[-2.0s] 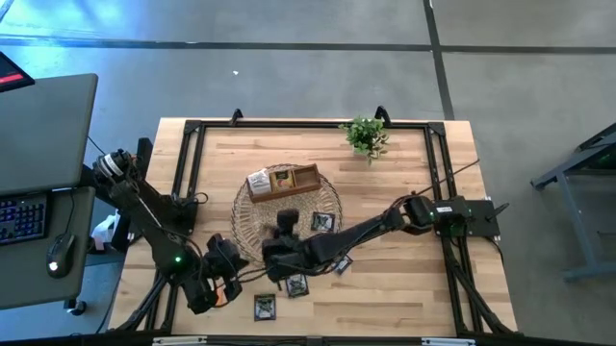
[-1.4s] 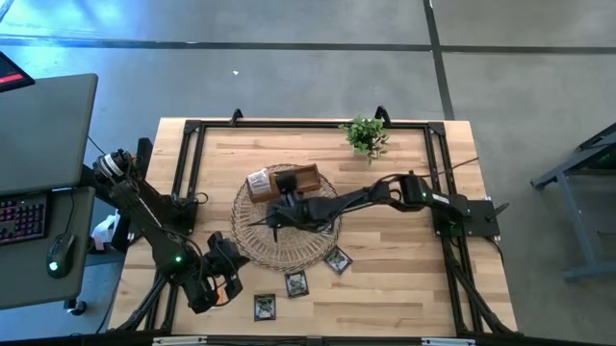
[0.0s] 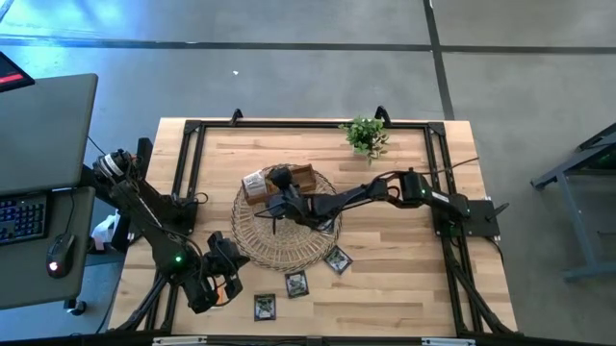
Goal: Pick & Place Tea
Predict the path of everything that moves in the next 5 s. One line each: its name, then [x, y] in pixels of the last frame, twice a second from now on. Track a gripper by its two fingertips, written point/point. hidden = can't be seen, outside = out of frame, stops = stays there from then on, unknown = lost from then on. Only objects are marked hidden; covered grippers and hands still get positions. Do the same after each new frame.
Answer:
robot's left gripper: [250, 259]/[250, 260] [250, 260]/[250, 260] [250, 260]/[250, 260] [250, 260]/[251, 260] [253, 253]/[253, 254] [247, 267]/[247, 267] [240, 281]/[240, 281] [240, 281]/[240, 281] [240, 280]/[240, 280] [257, 261]/[257, 262] [264, 254]/[264, 254]
robot's right gripper: [280, 172]/[278, 168] [288, 176]/[288, 173] [292, 175]/[292, 175] [288, 189]/[288, 189] [287, 197]/[287, 197] [276, 227]/[276, 227] [275, 233]/[275, 233] [276, 243]/[276, 243] [280, 264]/[279, 258] [301, 269]/[302, 260] [320, 239]/[321, 228]

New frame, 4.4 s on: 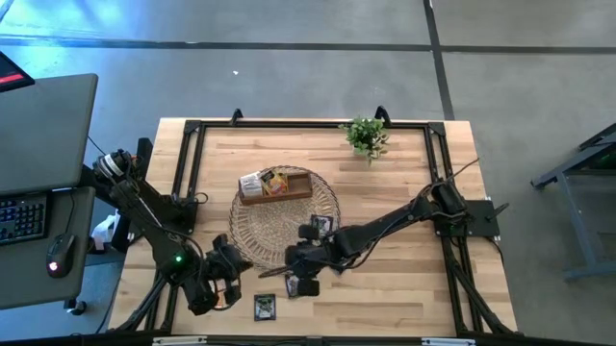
robot's left gripper: [254, 264]/[254, 265] [262, 256]/[262, 256] stops
robot's right gripper: [293, 269]/[293, 260] [321, 246]/[322, 235] [313, 224]/[314, 212] [314, 225]/[315, 216] [317, 219]/[317, 218] [315, 212]/[315, 212] [318, 216]/[320, 205] [323, 212]/[323, 209] [321, 211]/[321, 210] [328, 216]/[328, 206] [323, 220]/[324, 208]

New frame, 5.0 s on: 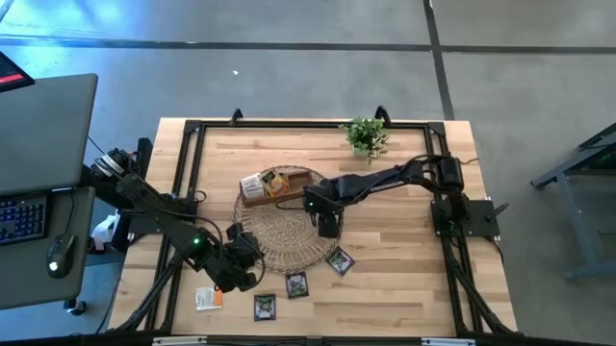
robot's right gripper: [323, 220]/[324, 208] [324, 214]/[324, 214] [293, 189]/[293, 188] [291, 165]/[291, 165] [292, 164]/[293, 164] [290, 167]/[292, 165] [288, 169]/[294, 162] [299, 176]/[300, 174] [287, 163]/[287, 162] [284, 162]/[284, 162] [298, 166]/[298, 166]

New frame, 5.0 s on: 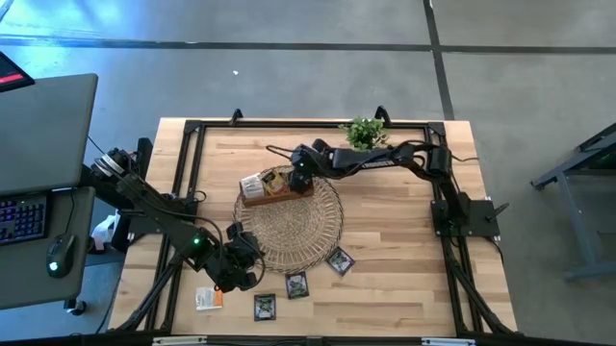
robot's right gripper: [298, 166]/[298, 166] [299, 166]/[299, 166] [301, 170]/[301, 170] [278, 181]/[279, 178] [286, 183]/[286, 182] [286, 183]/[286, 182] [284, 180]/[284, 180] [304, 207]/[304, 207] [332, 258]/[332, 252] [344, 257]/[346, 246] [335, 255]/[338, 244]

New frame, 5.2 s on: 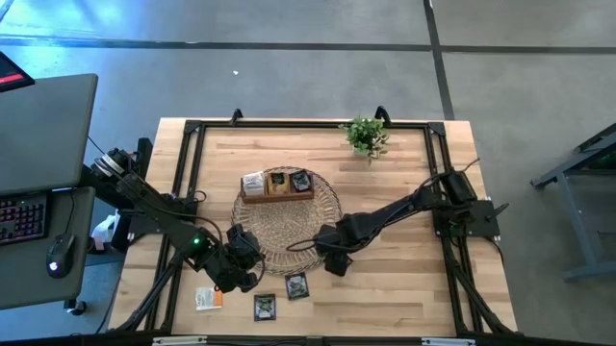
robot's left gripper: [265, 257]/[265, 257] [265, 257]/[265, 257] [265, 257]/[265, 257] [266, 256]/[266, 256] [266, 256]/[266, 256] [266, 255]/[266, 256] [266, 255]/[266, 255] [263, 258]/[263, 258] [224, 236]/[224, 236] [194, 252]/[194, 253] [206, 256]/[206, 256]
robot's right gripper: [337, 256]/[341, 246] [344, 255]/[345, 253] [334, 229]/[334, 228] [306, 182]/[306, 182] [302, 177]/[304, 177] [300, 178]/[304, 175] [282, 231]/[283, 228] [293, 281]/[292, 271] [283, 274]/[284, 265] stops

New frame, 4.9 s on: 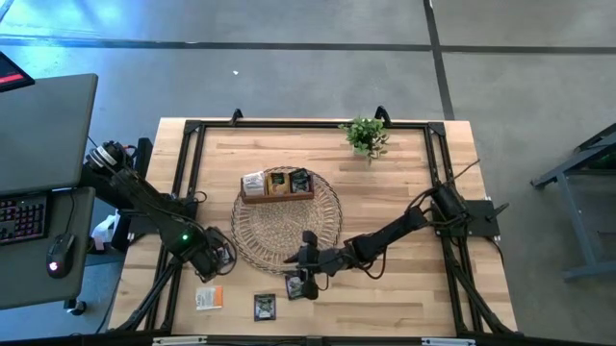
dark tea bag: [221, 256] [222, 254] [222, 253] [223, 254] [224, 258] [234, 261] [242, 263] [242, 263] [243, 262] [245, 273] [246, 277]
robot's left gripper: [204, 258]/[204, 258] [208, 252]/[208, 252] [203, 252]/[211, 259] [207, 254]/[216, 260] [212, 259]/[215, 263] [225, 255]/[226, 259] [237, 257]/[239, 268] [230, 252]/[233, 263] [231, 253]/[233, 260] [238, 264]/[238, 264] [239, 270]/[239, 270]

